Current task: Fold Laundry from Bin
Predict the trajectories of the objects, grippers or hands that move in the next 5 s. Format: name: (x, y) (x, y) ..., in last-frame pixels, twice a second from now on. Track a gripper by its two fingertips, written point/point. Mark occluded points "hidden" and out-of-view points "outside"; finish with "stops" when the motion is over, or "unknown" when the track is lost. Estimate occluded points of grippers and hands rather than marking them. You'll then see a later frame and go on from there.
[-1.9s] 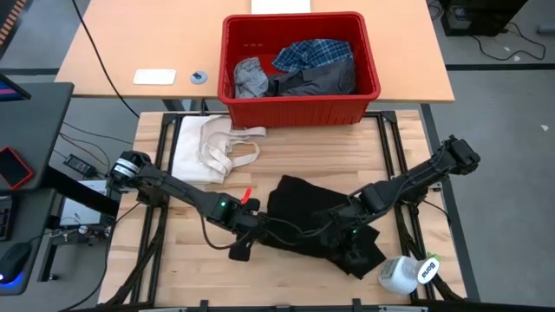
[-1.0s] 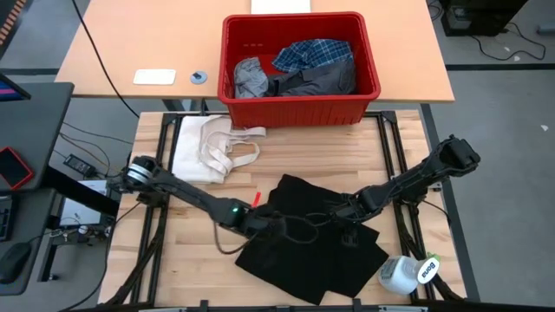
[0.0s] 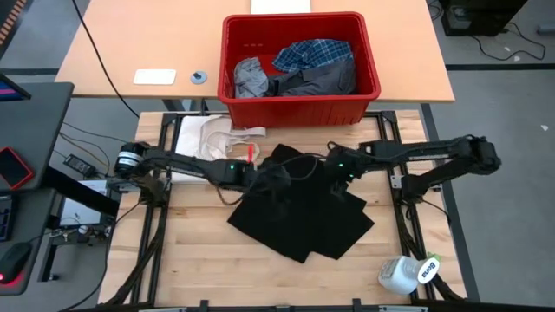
black garment: (298, 205) (298, 205) (298, 205) (298, 204) (296, 203) (291, 206) (281, 205) (275, 200) (273, 198) stops
robot's left gripper: (285, 185)/(290, 201) (316, 211)/(320, 227) (338, 223)/(341, 240) (334, 234)/(336, 249) (329, 237)/(329, 238) (319, 229)/(319, 230) (298, 237)/(298, 238) (282, 233)/(282, 233) (281, 220)/(282, 221) (273, 213)/(275, 225) (292, 220)/(293, 234)
robot's right gripper: (327, 187)/(331, 178) (362, 202)/(367, 193) (363, 203)/(369, 195) (362, 203)/(364, 199) (360, 204)/(360, 204) (356, 208)/(356, 208) (332, 205)/(332, 205) (319, 210)/(321, 209) (317, 208)/(318, 207) (316, 207)/(320, 201) (314, 201)/(319, 196)

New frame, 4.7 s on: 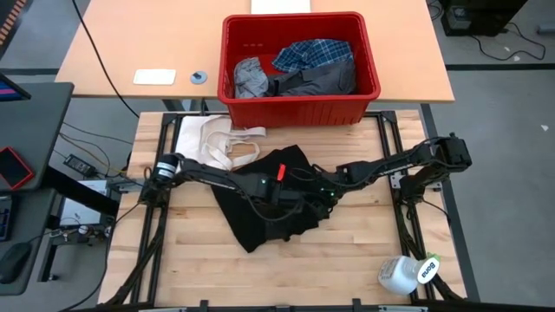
robot's left gripper: (277, 210)/(279, 224) (303, 236)/(302, 250) (304, 226)/(303, 237) (293, 205)/(296, 215) (287, 206)/(287, 218) (291, 228)/(285, 240) (288, 228)/(285, 234) (290, 232)/(290, 232) (291, 228)/(292, 229) (285, 222)/(285, 223) (294, 221)/(294, 222)
robot's right gripper: (315, 206)/(320, 201) (313, 199)/(318, 194) (313, 199)/(318, 195) (316, 202)/(321, 197) (320, 206)/(325, 201) (316, 205)/(321, 200) (316, 205)/(321, 200) (316, 205)/(321, 200) (316, 206)/(321, 201) (320, 218)/(324, 209) (327, 215)/(330, 200)

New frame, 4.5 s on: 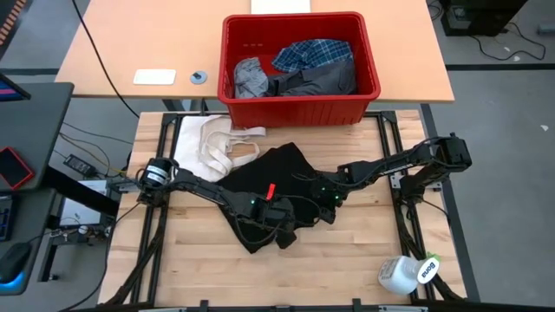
robot's left gripper: (285, 222)/(285, 223) (294, 221)/(294, 222) (292, 216)/(293, 217) (288, 216)/(289, 217) (286, 216)/(287, 217) (286, 218)/(286, 219) (282, 220)/(283, 220) (277, 213)/(283, 221) (270, 203)/(279, 219) (267, 196)/(277, 211) (284, 205)/(293, 220)
robot's right gripper: (320, 218)/(324, 209) (327, 215)/(330, 200) (314, 223)/(315, 209) (312, 224)/(313, 215) (314, 222)/(314, 221) (316, 212)/(316, 211) (309, 198)/(309, 197) (305, 199)/(306, 199) (305, 193)/(306, 193) (303, 185)/(305, 183) (298, 176)/(306, 173)

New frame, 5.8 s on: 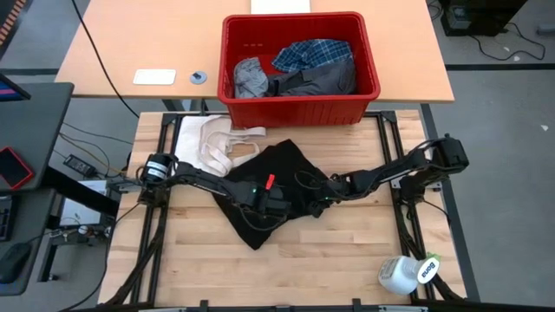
robot's left gripper: (261, 193)/(269, 208) (258, 184)/(267, 200) (282, 212)/(284, 230) (277, 213)/(278, 223) (277, 217)/(277, 217) (274, 214)/(274, 214) (276, 213)/(277, 213) (276, 214)/(277, 214) (278, 215)/(278, 216) (277, 217)/(278, 218) (271, 215)/(282, 222)
robot's right gripper: (310, 202)/(317, 194) (310, 202)/(317, 195) (306, 202)/(314, 195) (306, 203)/(313, 196) (306, 204)/(312, 197) (307, 204)/(311, 196) (311, 208)/(312, 198) (314, 209)/(314, 202) (313, 205)/(312, 198) (306, 203)/(306, 202) (303, 198)/(303, 198)

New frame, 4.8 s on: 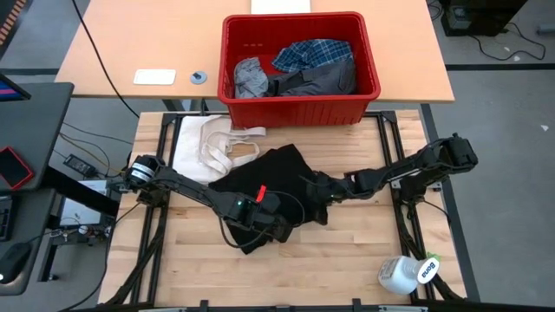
black garment: (267, 194) (269, 193) (270, 193) (270, 193) (268, 193) (268, 193) (267, 193) (267, 197) (267, 208) (267, 219) (267, 226)
robot's left gripper: (273, 216)/(281, 221) (277, 212)/(286, 220) (291, 204)/(297, 213) (287, 202)/(292, 212) (270, 210)/(273, 221) (258, 242)/(261, 254) (250, 238)/(254, 248) (250, 237)/(254, 245) (261, 273)/(261, 274) (261, 279)/(261, 280) (257, 273)/(261, 278)
robot's right gripper: (304, 202)/(304, 202) (302, 189)/(302, 189) (302, 189)/(306, 185) (309, 193)/(313, 189) (311, 204)/(313, 198) (318, 213)/(320, 207) (322, 211)/(325, 205) (322, 212)/(324, 205) (335, 229)/(336, 222) (328, 230)/(329, 222) (326, 215)/(328, 206)

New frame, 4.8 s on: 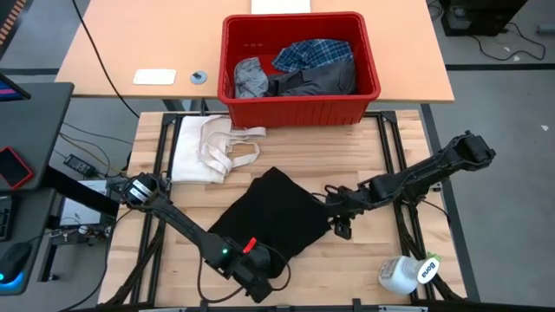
black garment: (267, 226) (267, 227) (267, 227) (267, 227) (269, 224) (279, 217) (281, 216) (282, 214) (284, 209) (286, 205) (286, 205)
robot's left gripper: (261, 275)/(262, 277) (258, 274)/(264, 281) (255, 291)/(261, 301) (259, 280)/(266, 291) (269, 269)/(276, 279) (299, 250)/(307, 256) (303, 260)/(309, 267) (280, 246)/(283, 256) (297, 235)/(298, 246) (279, 235)/(278, 247) (250, 248)/(247, 260)
robot's right gripper: (329, 223)/(330, 216) (333, 215)/(334, 204) (328, 216)/(327, 205) (320, 218)/(321, 207) (320, 215)/(321, 205) (333, 199)/(336, 190) (338, 194)/(341, 185) (330, 225)/(329, 216) (327, 215)/(329, 208) (336, 228)/(336, 219) (314, 243)/(315, 232)

